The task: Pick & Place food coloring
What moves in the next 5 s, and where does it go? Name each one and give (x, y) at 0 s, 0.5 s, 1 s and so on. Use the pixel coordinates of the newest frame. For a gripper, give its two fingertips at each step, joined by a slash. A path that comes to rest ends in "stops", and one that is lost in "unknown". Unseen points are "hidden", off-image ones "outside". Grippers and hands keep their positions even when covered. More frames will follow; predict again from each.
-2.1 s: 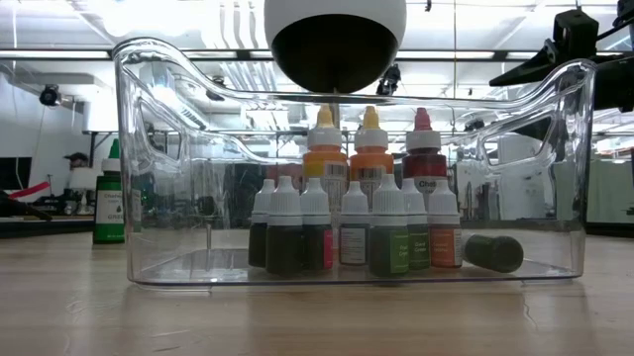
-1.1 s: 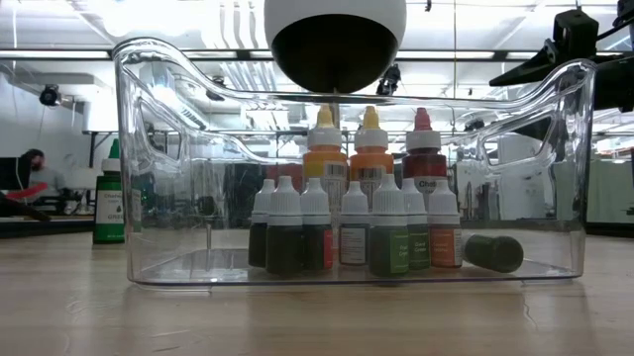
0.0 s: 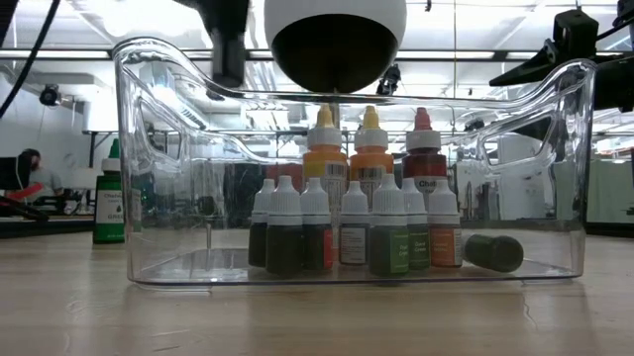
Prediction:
small dark dropper bottle with white cap: (229, 45) (233, 103) (237, 161) (240, 210) (238, 224) stops
robot's left gripper: (235, 48)/(237, 41) (244, 133)/(246, 131) (251, 179)/(254, 179) (249, 214)/(252, 214) (246, 219)/(252, 220) (247, 189)/(260, 184) (233, 105)/(267, 37) (203, 44)/outside outside (111, 52)/(102, 18) (121, 137)/(118, 128)

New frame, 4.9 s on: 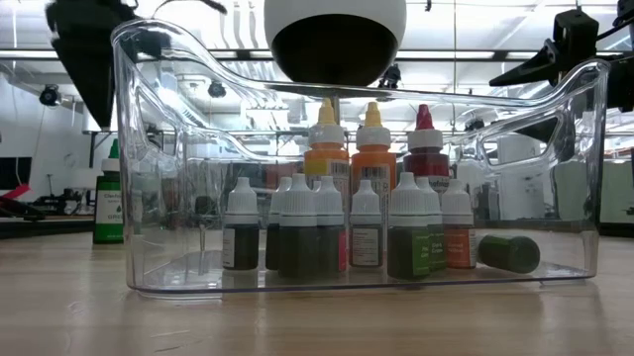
large green food coloring bottle: (111, 194) (111, 194) (111, 194) (111, 194) (111, 194) (111, 194) (112, 194) (121, 165) (124, 89) (162, 71) (208, 71)
robot's left gripper: (113, 125)/(109, 116) (119, 162)/(116, 157) (125, 174)/(121, 172) (120, 181)/(115, 181) (129, 172)/(126, 170) (122, 173)/(120, 172) (124, 170)/(123, 169) (127, 150)/(126, 148) (136, 67)/(135, 59) (110, 12)/outside outside

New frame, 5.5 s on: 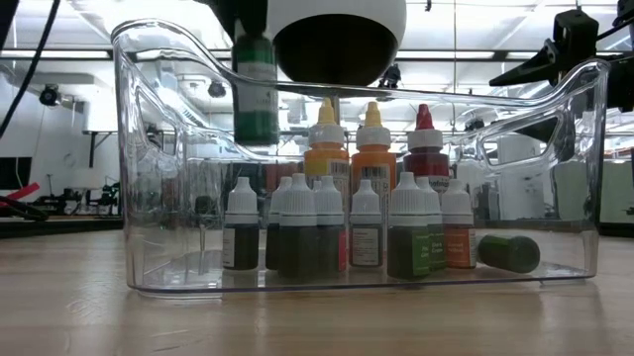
large green food coloring bottle: (255, 70) (262, 120) (270, 169) (270, 179) stops
robot's left gripper: (251, 46)/(258, 36) (264, 95)/(272, 89) (273, 142)/(281, 138) (272, 139)/(282, 133) (257, 98)/(277, 68) (199, 49)/outside (123, 6)/outside (50, 66)/(53, 40) (45, 106)/(44, 80) outside outside

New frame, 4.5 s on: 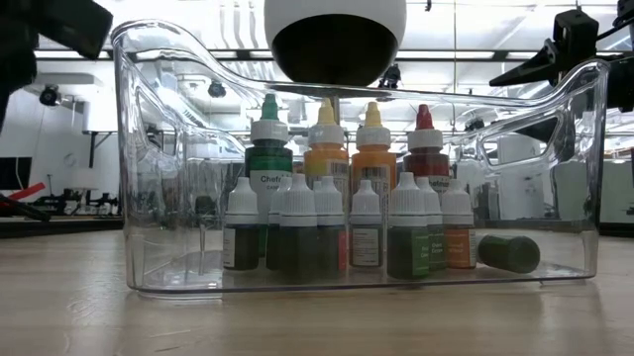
small dark dropper bottle with white cap: (241, 225) (241, 225) (241, 225) (241, 225) (241, 225) (241, 225) (241, 225) (241, 225) (241, 225) (230, 225) (224, 225)
large red food coloring bottle: hidden hidden hidden hidden hidden (129, 13) (216, 25) (208, 69) (207, 126) (203, 166) (200, 176)
clear plastic bin of bottles: (360, 175) (360, 175) (360, 175) (360, 175) (360, 175) (360, 175) (360, 175) (360, 175) (360, 175) (344, 174) (337, 173)
robot's left gripper: outside outside outside outside (31, 16)/outside (140, 7)/outside (212, 18)/outside (210, 71)/(216, 59) (209, 129)/(214, 121) (206, 167)/(209, 163) (209, 171)/(215, 164)

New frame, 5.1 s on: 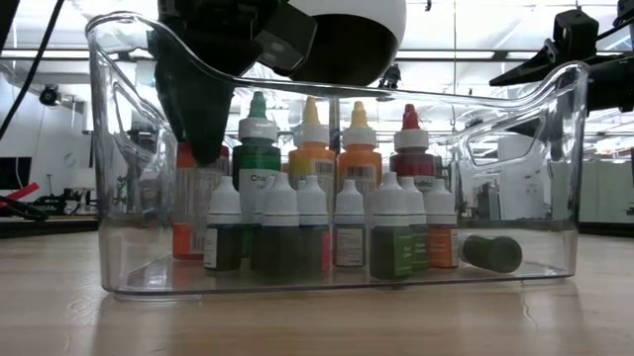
small dark dropper bottle with white cap: (224, 225) (216, 225) (211, 225) stops
clear plastic bin of bottles: (336, 173) (328, 173) (322, 173) stops
robot's left gripper: (206, 171)/(213, 163) (202, 123)/(201, 92) (229, 23)/outside (232, 14)/outside (183, 72)/(174, 29) (113, 150)/(96, 124) (90, 201)/(81, 172) (110, 200)/(101, 162) (132, 155)/(118, 110) (146, 143)/(141, 113) (137, 139)/(155, 123)

